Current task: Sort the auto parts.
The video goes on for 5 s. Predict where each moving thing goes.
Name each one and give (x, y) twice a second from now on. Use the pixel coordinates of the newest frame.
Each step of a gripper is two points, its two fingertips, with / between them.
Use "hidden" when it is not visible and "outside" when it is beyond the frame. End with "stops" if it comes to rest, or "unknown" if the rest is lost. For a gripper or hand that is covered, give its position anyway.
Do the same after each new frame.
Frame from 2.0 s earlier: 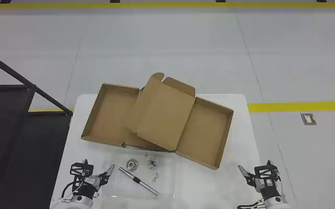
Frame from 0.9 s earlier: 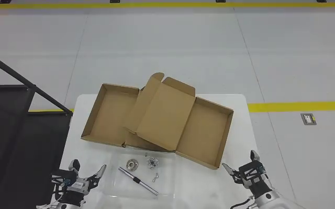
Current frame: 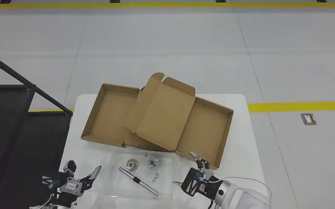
silver perforated hub: (152, 162) (152, 162) (152, 162) (152, 162) (152, 162) (152, 162) (155, 162) (163, 162) (172, 156) (186, 132) (199, 121)
robot's right gripper: (173, 184)/(191, 150) (153, 200)/(161, 159) (149, 199)/(152, 160) (147, 191)/(147, 156) (146, 186)/(148, 153) (149, 183)/(152, 152) (148, 172)/(150, 160) (148, 175)/(152, 160) (166, 170)/(173, 155) (185, 131)/(196, 123) (194, 123)/(203, 118)

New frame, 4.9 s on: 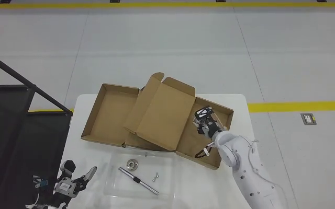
robot's right gripper: (194, 122)/(204, 117) (194, 125)/(206, 119) (185, 130)/(208, 113) (164, 181)/(175, 143) (160, 186)/(165, 149) (159, 193)/(152, 159) (158, 194)/(151, 162) (158, 182)/(155, 170) (158, 181)/(154, 167) (157, 179)/(155, 171) (146, 171)/(146, 170)

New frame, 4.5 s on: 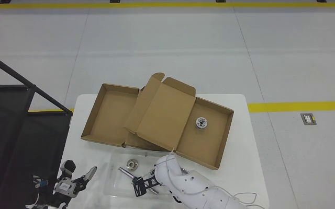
small silver bolt: hidden hidden hidden (146, 154) (160, 144) (167, 138) hidden hidden hidden hidden (209, 140)
robot's right gripper: (157, 179)/(155, 171) (146, 171)/(146, 170) (147, 167)/(147, 166) (139, 149)/(139, 148) (165, 148)/(166, 146) (172, 137)/(173, 136) (204, 145)/(205, 144) (211, 133)/(212, 133) (205, 134)/(212, 125) (199, 138)/(211, 120) (164, 181)/(163, 150)

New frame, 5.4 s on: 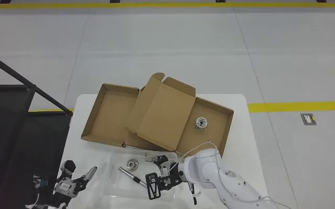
small silver bolt: (151, 178) (151, 178) (151, 178) hidden hidden hidden (133, 176) (130, 153) (162, 139) hidden hidden
robot's right gripper: (154, 193)/(148, 155) (157, 195)/(146, 163) (152, 187)/(145, 172) (151, 186)/(145, 173) (148, 181)/(146, 176) (134, 172)/(134, 172) (133, 176)/(133, 175) (132, 152)/(132, 152) (161, 140)/(161, 140) (193, 145)/(194, 145) (201, 148)/(202, 147)

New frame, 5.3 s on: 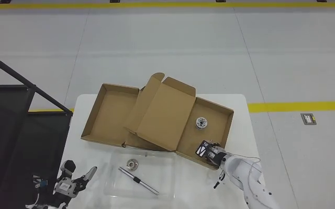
robot's left gripper: (69, 161)/(97, 168) (70, 159)/(101, 169) (100, 157)/(127, 183) (107, 155)/(133, 182) (121, 162)/(141, 188) (122, 157)/(144, 178) (125, 158)/(141, 172) (128, 159)/(139, 168) (129, 158)/(138, 167) (133, 161)/(137, 164) (133, 164)/(137, 168)
robot's right gripper: (200, 150)/(207, 140) (195, 157)/(219, 134) (188, 186)/(215, 155) (188, 190)/(214, 158) stops

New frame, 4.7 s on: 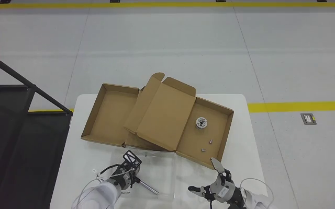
round metal flange: (133, 167) (127, 166) (128, 165) (129, 160) (122, 149) (113, 136) (108, 129) (102, 117) (108, 113) (115, 113) (116, 115)
robot's left gripper: (134, 163)/(138, 167) (129, 163)/(132, 167) (124, 161)/(128, 165) (128, 153)/(130, 157) (119, 146)/(118, 148) (110, 133)/(111, 135) (104, 123)/(108, 125) (96, 113)/(100, 113) (106, 107)/(110, 107) (112, 110)/(118, 109) (107, 102)/(121, 102)

